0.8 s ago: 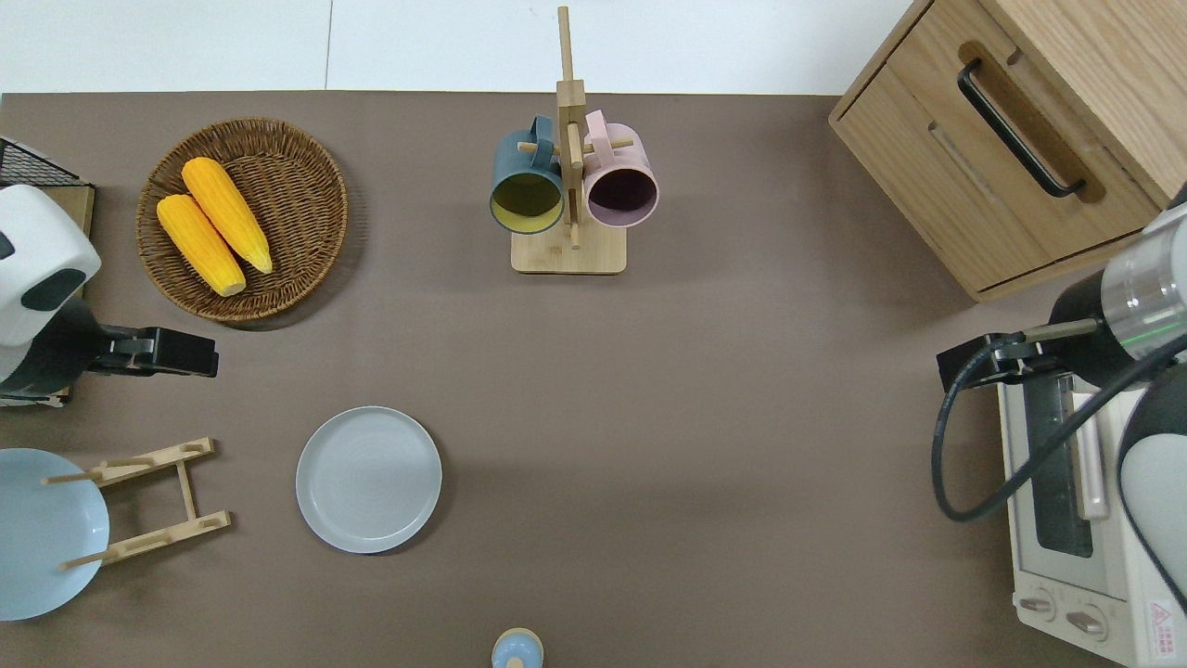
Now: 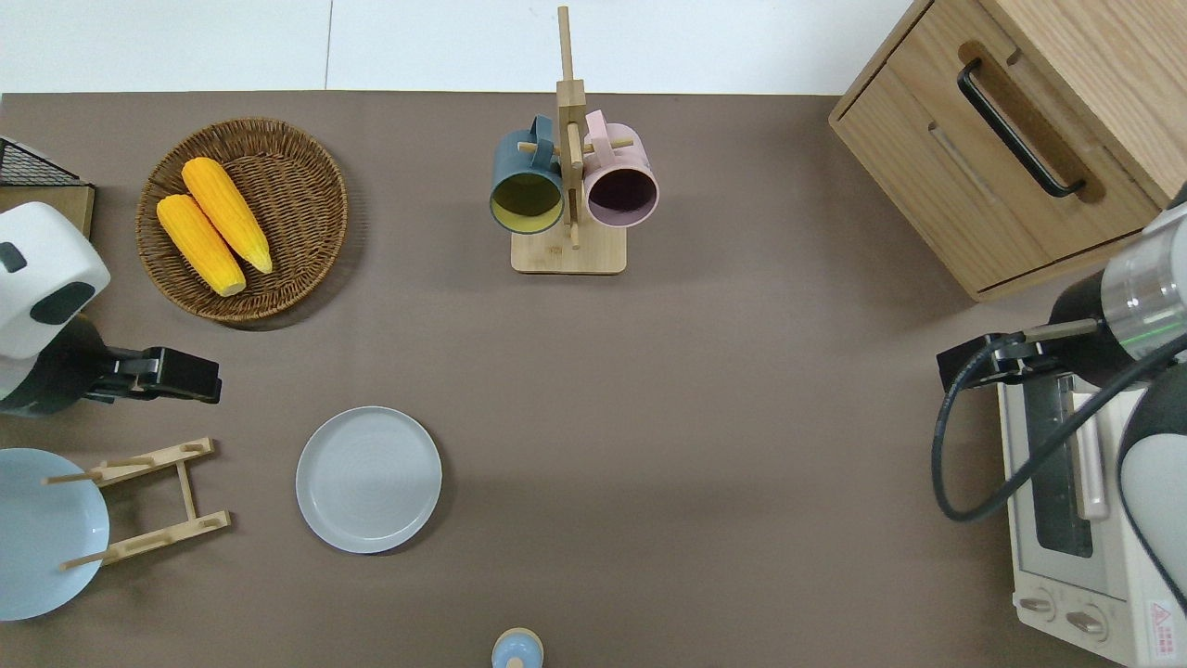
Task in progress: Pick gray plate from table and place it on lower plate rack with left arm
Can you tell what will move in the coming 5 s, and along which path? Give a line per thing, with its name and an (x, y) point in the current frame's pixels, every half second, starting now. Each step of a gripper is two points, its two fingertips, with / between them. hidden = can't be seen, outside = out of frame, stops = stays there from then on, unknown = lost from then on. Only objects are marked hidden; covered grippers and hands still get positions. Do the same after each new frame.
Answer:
gray plate: (369, 479) (369, 479) (369, 479) (369, 479) (369, 479) (369, 479) (369, 479) (372, 479) (348, 468) (317, 455) (286, 442)
left gripper: (217, 375)/(221, 390) (233, 396)/(235, 411) (249, 417)/(249, 431) (292, 448)/(291, 458) (329, 474)/(326, 480) (344, 484)/(339, 489) (334, 483)/(332, 488) (330, 482)/(330, 488) (295, 466)/(295, 472) (252, 446)/(252, 453) (208, 426)/(208, 433)

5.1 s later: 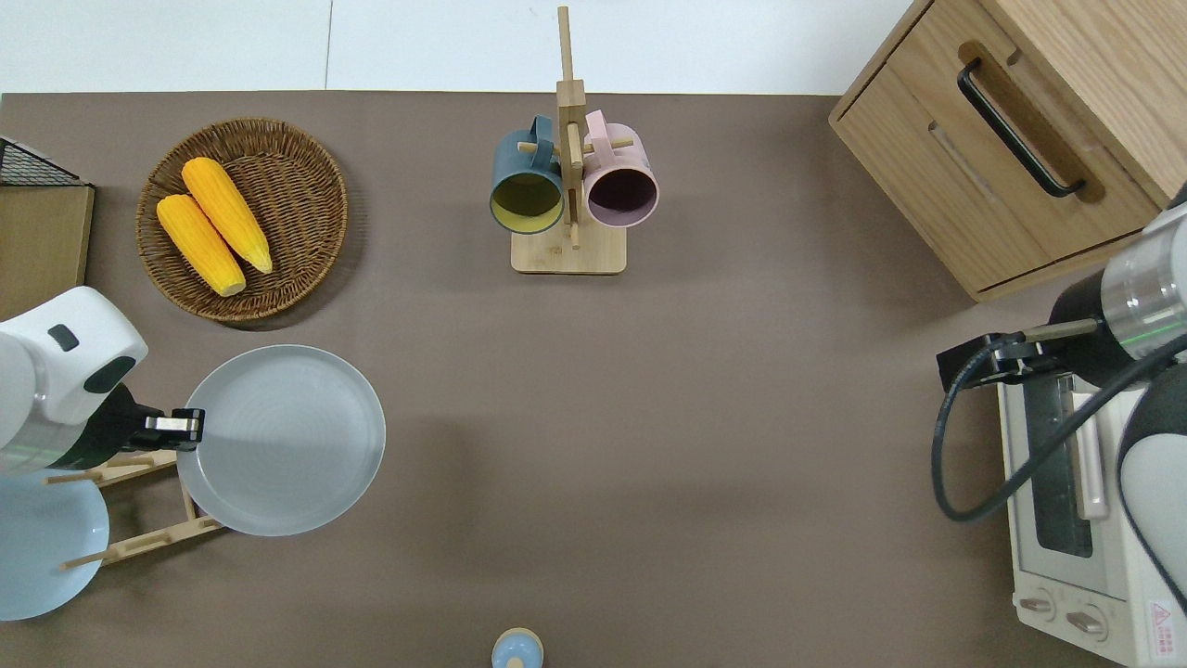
gray plate: (282, 440) (217, 456) (152, 472) (100, 487) (100, 498) (100, 510) (116, 511) (131, 507) stops
left gripper: (202, 423)/(202, 430) (150, 426)/(150, 433) (98, 428)/(99, 436) (61, 431)/(63, 439) (89, 436)/(92, 443) (117, 441)/(120, 448) (145, 445)/(148, 452) (162, 447)/(166, 454) (163, 443)/(172, 456) (210, 411)/(217, 444) (239, 395)/(243, 429)

